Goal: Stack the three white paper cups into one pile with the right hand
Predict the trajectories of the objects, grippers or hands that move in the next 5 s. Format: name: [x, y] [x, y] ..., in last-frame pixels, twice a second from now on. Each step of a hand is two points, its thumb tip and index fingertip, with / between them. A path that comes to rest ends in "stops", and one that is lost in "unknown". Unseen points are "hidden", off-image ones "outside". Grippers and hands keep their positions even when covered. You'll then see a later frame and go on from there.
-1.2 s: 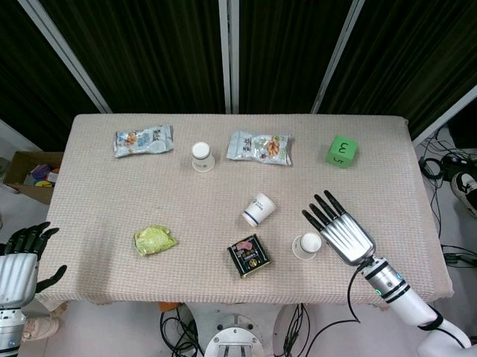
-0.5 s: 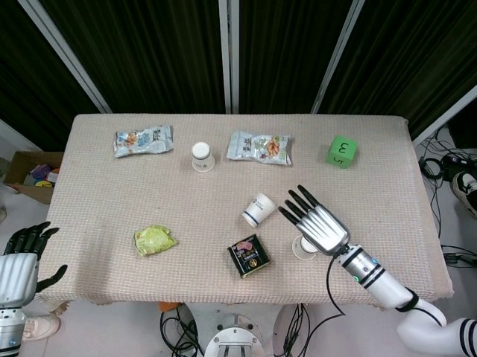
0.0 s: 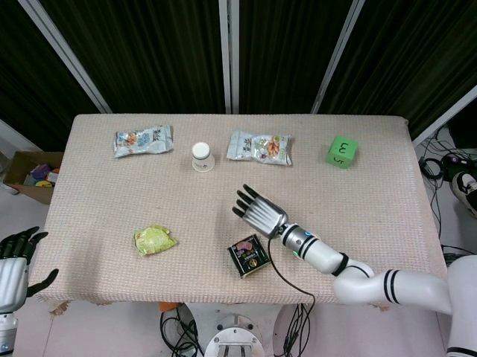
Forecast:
white paper cup: [259, 210] [259, 211] [275, 217] [304, 229] [312, 237] [310, 239] [309, 243] [308, 245] [308, 245] hidden [308, 245]
left robot hand: [57, 270]/[48, 234] [55, 271]/[45, 234] [59, 269]/[49, 231] [64, 266]/[56, 229] [63, 268]/[54, 231] [65, 267]/[57, 230] [67, 266]/[59, 229] [68, 264]/[60, 227] [66, 265]/[58, 229] [56, 272]/[46, 235] [48, 277]/[35, 241]
right robot hand: [250, 222]/[233, 209] [255, 222]/[240, 205] [274, 228]/[264, 204] [301, 240]/[298, 214] [311, 246]/[304, 223] [309, 249]/[301, 224] [313, 260]/[304, 220] [305, 242]/[293, 190] [259, 204]/[244, 155] [218, 179]/[201, 136] [207, 174]/[189, 134]

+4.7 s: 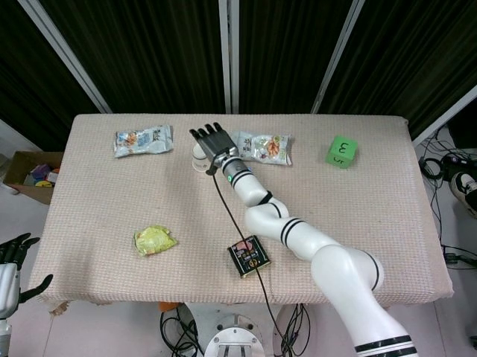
white paper cup: [202, 157] [202, 157] [203, 157] [204, 157] [205, 154] [226, 182] [304, 216] [325, 238] [320, 239] [312, 242] [309, 243]
left robot hand: [51, 275]/[39, 239] [46, 278]/[32, 242] [46, 278]/[32, 242] [45, 278]/[31, 242] [47, 276]/[33, 239] [57, 270]/[44, 234] [70, 267]/[61, 229] [72, 267]/[63, 230] [71, 269]/[61, 231] [72, 269]/[62, 232] [74, 266]/[65, 229]
right robot hand: [207, 173]/[190, 131] [206, 175]/[189, 137] [207, 173]/[193, 139] [208, 170]/[195, 141] [207, 165]/[197, 139] [234, 190]/[222, 168] [316, 228]/[306, 203] [339, 249]/[329, 224] [333, 250]/[319, 225] [327, 253]/[302, 221] [331, 247]/[309, 209]

